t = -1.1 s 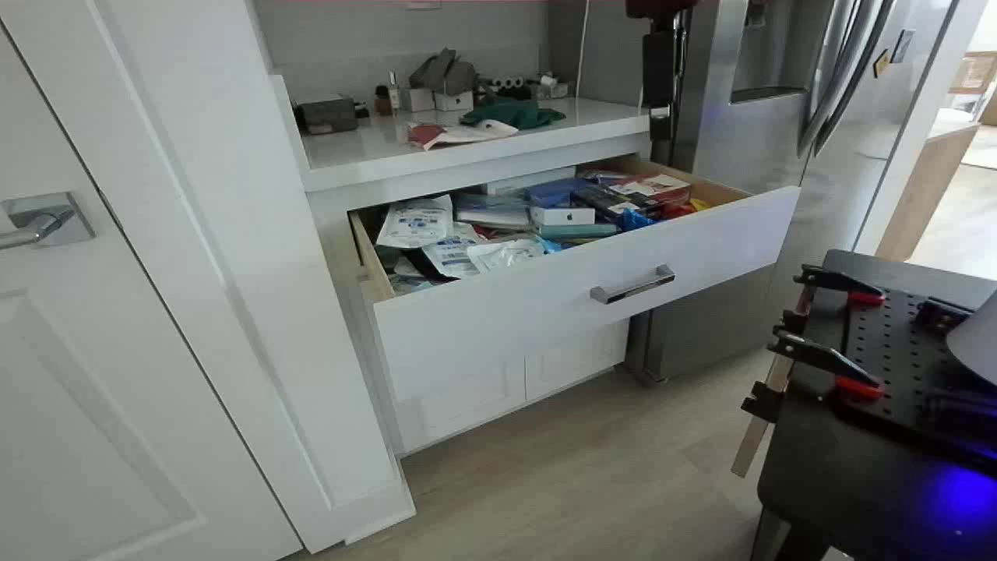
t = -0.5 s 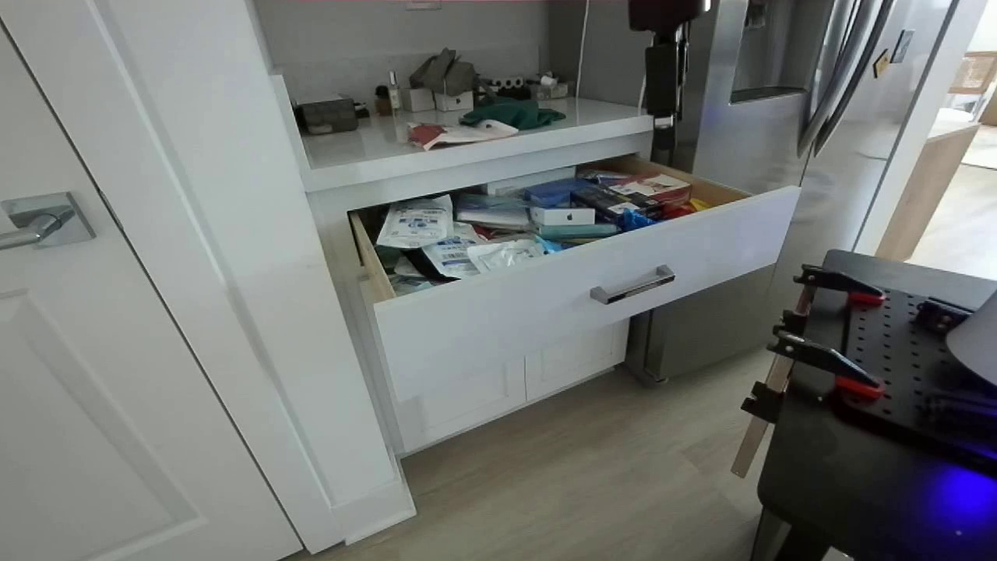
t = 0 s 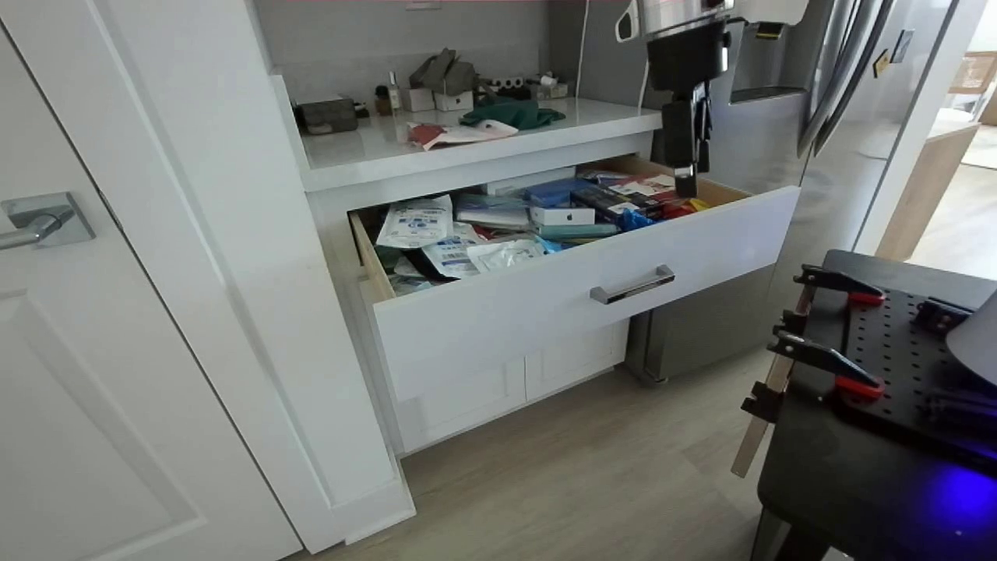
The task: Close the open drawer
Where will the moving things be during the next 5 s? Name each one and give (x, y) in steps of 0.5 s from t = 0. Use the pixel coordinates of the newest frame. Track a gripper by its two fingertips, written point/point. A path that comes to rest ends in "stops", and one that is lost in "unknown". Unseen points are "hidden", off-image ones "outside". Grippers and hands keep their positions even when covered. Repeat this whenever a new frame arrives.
white drawer with metal handle: (570, 262) (570, 262) (570, 262) (569, 261) (564, 257) (553, 250) (543, 242) (532, 234) (523, 226) (515, 219) (508, 212)
gripper: (696, 172)/(686, 194) (693, 215)/(670, 231) (651, 238)/(620, 245) (625, 259)/(615, 261) (629, 240)/(628, 240) (613, 222)/(612, 222) (599, 229)/(598, 229) (584, 216)/(584, 216) (567, 206)/(566, 206) (541, 200)/(540, 200) (522, 187)/(521, 188)

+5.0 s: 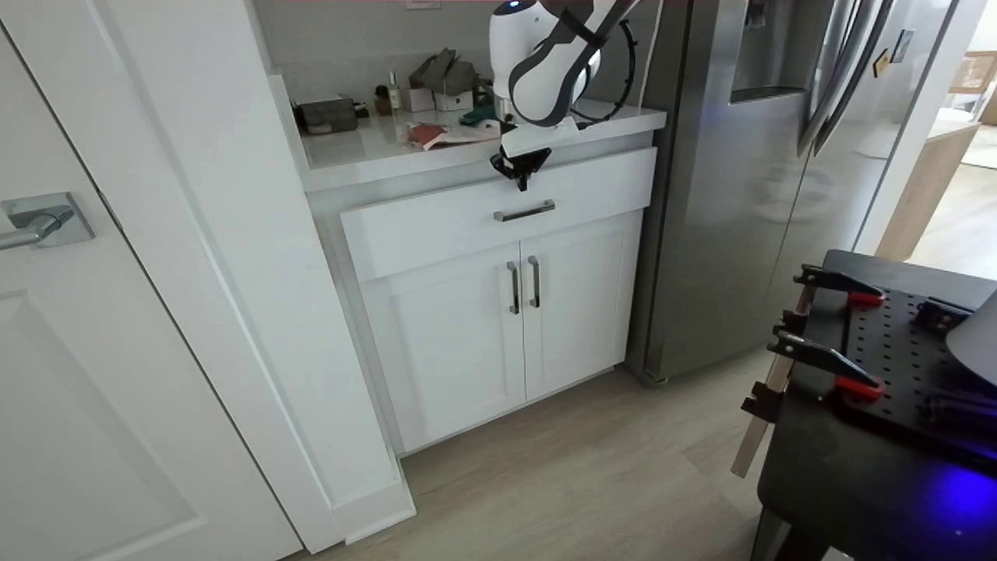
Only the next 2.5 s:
gripper: (522, 187)/(521, 188) (518, 185)/(517, 185) (519, 186)/(518, 186) (522, 182)/(522, 183) (550, 180)/(539, 189) (559, 165)/(537, 189)

